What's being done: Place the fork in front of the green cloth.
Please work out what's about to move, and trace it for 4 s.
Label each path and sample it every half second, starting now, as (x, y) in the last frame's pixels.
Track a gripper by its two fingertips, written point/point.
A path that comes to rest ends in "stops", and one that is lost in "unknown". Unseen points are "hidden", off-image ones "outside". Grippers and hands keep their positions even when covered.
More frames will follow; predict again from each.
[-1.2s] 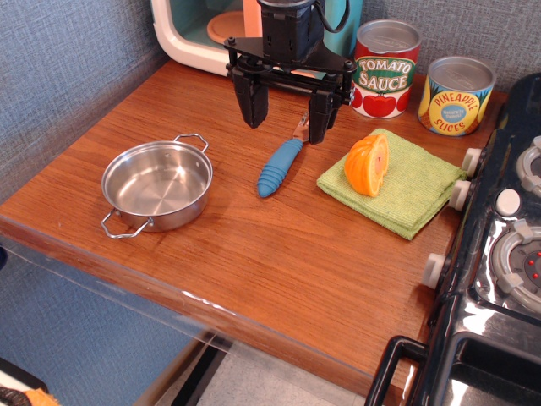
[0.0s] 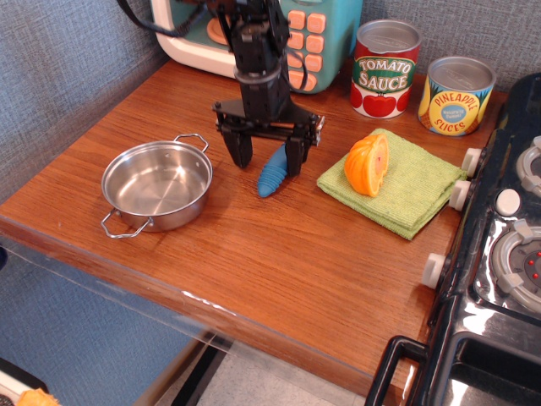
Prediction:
fork with blue handle: (285, 156) (283, 156) (279, 151) (281, 158) (304, 234) (339, 286) (346, 281) (352, 275) (353, 274)
black robot gripper: (243, 167)/(293, 175) (260, 159)/(295, 166) (266, 153)/(293, 160) (269, 161)/(300, 167) (292, 235)/(325, 243) (323, 284)/(359, 299) (317, 257)/(368, 274) (311, 230)/(376, 249) (301, 202)/(367, 222)

